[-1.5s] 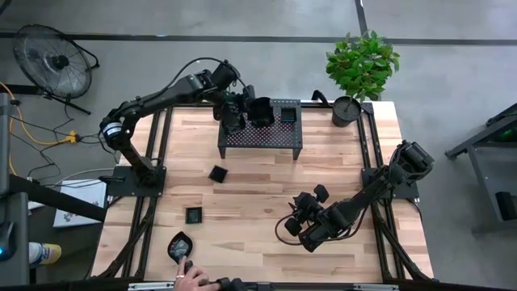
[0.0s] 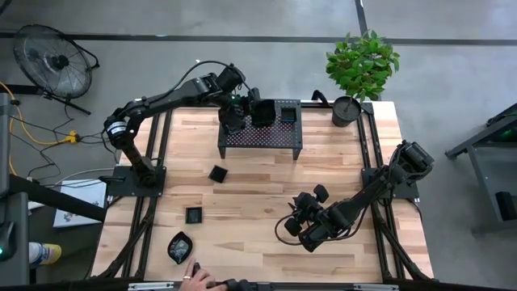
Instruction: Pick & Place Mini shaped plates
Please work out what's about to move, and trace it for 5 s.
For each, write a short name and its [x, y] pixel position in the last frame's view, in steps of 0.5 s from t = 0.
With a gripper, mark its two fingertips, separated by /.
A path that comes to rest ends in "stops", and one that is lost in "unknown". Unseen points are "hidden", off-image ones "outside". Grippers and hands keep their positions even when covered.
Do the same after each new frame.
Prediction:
robot's left gripper: [254, 111]/[254, 111] [255, 110]/[252, 112] [254, 108]/[251, 110] [251, 105]/[249, 107] [237, 117]/[234, 119] [216, 146]/[214, 149] [205, 171]/[203, 174] [205, 176]/[204, 179] [214, 182]/[212, 184] [217, 179]/[216, 182] [218, 178]/[217, 181]

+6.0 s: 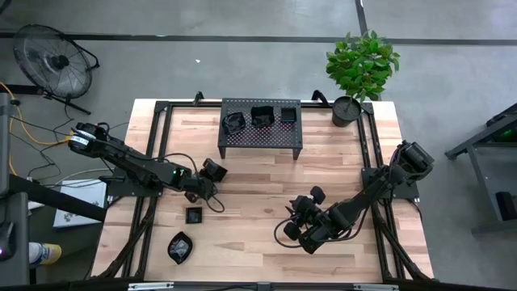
small black square plate: [218, 174] [218, 174] [218, 174] [218, 174] [219, 174] [226, 181] [232, 188] [237, 190] [239, 187] stops
robot's left gripper: [217, 177]/[215, 180] [216, 176]/[215, 178] [216, 177]/[215, 179] [215, 177]/[215, 178] [215, 177]/[215, 177] [219, 179]/[219, 179] [229, 192]/[229, 192] [232, 191]/[232, 191] [236, 186]/[236, 186] stops
robot's right gripper: [286, 206]/[289, 201] [286, 206]/[289, 201] [286, 206]/[289, 201] [285, 206]/[289, 201] [285, 206]/[289, 201] [285, 206]/[289, 201] [279, 210]/[281, 204] [255, 197]/[258, 193] [251, 185]/[254, 181] stops

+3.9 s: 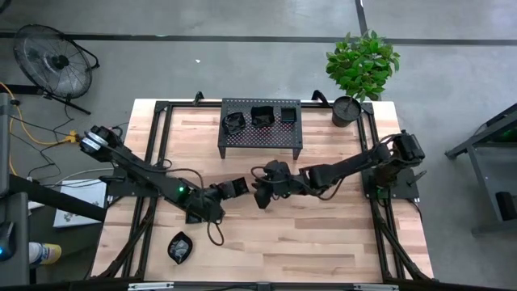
small black square plate: [239, 187] [240, 186] [242, 185] [242, 184] [242, 184] [242, 184] [243, 184] [247, 182] [252, 178] [260, 170] [273, 145]
robot's left gripper: [235, 187]/[235, 187] [239, 182]/[239, 182] [239, 184]/[239, 184] [239, 184]/[239, 184] [240, 184]/[240, 184] [240, 184]/[240, 184] [240, 183]/[240, 183] [242, 188]/[239, 188] [240, 177]/[235, 177] [222, 170]/[219, 172] [206, 163]/[204, 170]
robot's right gripper: [252, 185]/[255, 181] [251, 185]/[254, 181] [250, 184]/[253, 180] [249, 184]/[252, 180] [248, 183]/[252, 179] [249, 183]/[251, 180] [250, 182]/[250, 182] [249, 184]/[249, 184] [252, 178]/[252, 178] [266, 171]/[266, 171] [284, 150]/[284, 150]

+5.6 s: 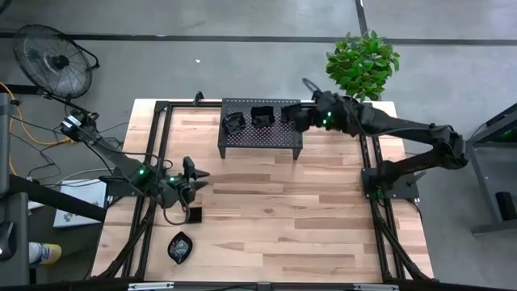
robot's left gripper: [210, 173]/[209, 181] [215, 182]/[214, 190] [216, 186]/[215, 194] [216, 186]/[215, 194] [216, 186]/[215, 194] [216, 186]/[215, 195] [215, 196]/[212, 206] [196, 202]/[196, 210] [180, 201]/[182, 209] [184, 209]/[188, 215] [185, 212]/[190, 218]
robot's right gripper: [299, 112]/[299, 112] [298, 108]/[298, 108] [294, 110]/[294, 110] [294, 111]/[294, 111] [293, 111]/[295, 111] [292, 112]/[294, 112] [282, 146]/[284, 143] [282, 179]/[283, 176] [280, 198]/[282, 194] [277, 204]/[279, 200] [278, 210]/[279, 206]

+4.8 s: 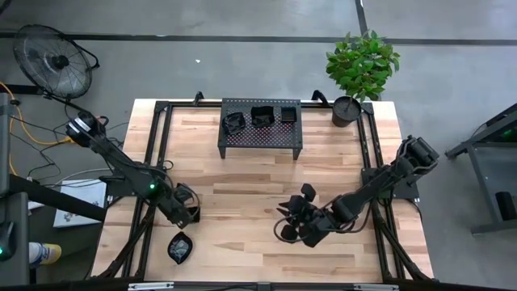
small black square plate: [192, 215] [197, 214] [198, 215] [198, 221] [209, 213] [222, 193] [228, 183] [231, 179] [233, 176] stops
robot's left gripper: [183, 210]/[187, 217] [189, 212]/[193, 218] [191, 214]/[195, 218] [194, 215]/[195, 216] [206, 208]/[206, 208] [219, 188]/[219, 188] [223, 179]/[223, 179] [225, 177]/[225, 177] [228, 172]/[228, 172] stops
robot's right gripper: [277, 209]/[279, 205] [278, 209]/[279, 206] [278, 208]/[279, 205] [278, 207]/[279, 204] [275, 208]/[277, 205] [259, 209]/[261, 206] [248, 196]/[251, 193] [238, 190]/[244, 182] [237, 180]/[243, 173] [237, 177]/[241, 172] [239, 175]/[240, 174]

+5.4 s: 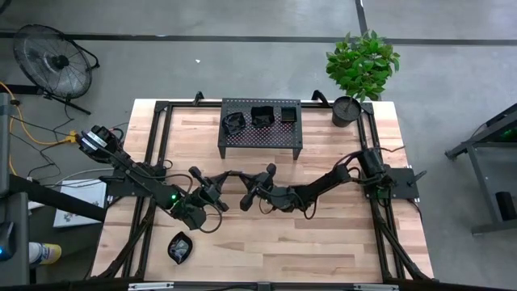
small black square plate: [234, 174] [235, 174] [235, 175] [235, 175] [254, 159] [276, 125] [286, 113] [284, 108] [286, 106] [289, 107] [289, 111]
robot's left gripper: [228, 173]/[228, 173] [229, 174]/[230, 175] [230, 174]/[232, 178] [225, 179]/[228, 185] [215, 185]/[217, 191] [216, 188]/[217, 195] [215, 187]/[217, 193] [215, 187]/[217, 193] [216, 188]/[218, 195] stops
robot's right gripper: [239, 174]/[239, 174] [239, 175]/[239, 175] [239, 175]/[239, 175] [240, 176]/[240, 176] [258, 161]/[258, 161] [287, 123]/[287, 123] [293, 112]/[293, 112] [289, 110]/[289, 110] [292, 107]/[292, 107] [296, 110]/[296, 110] [296, 111]/[296, 111]

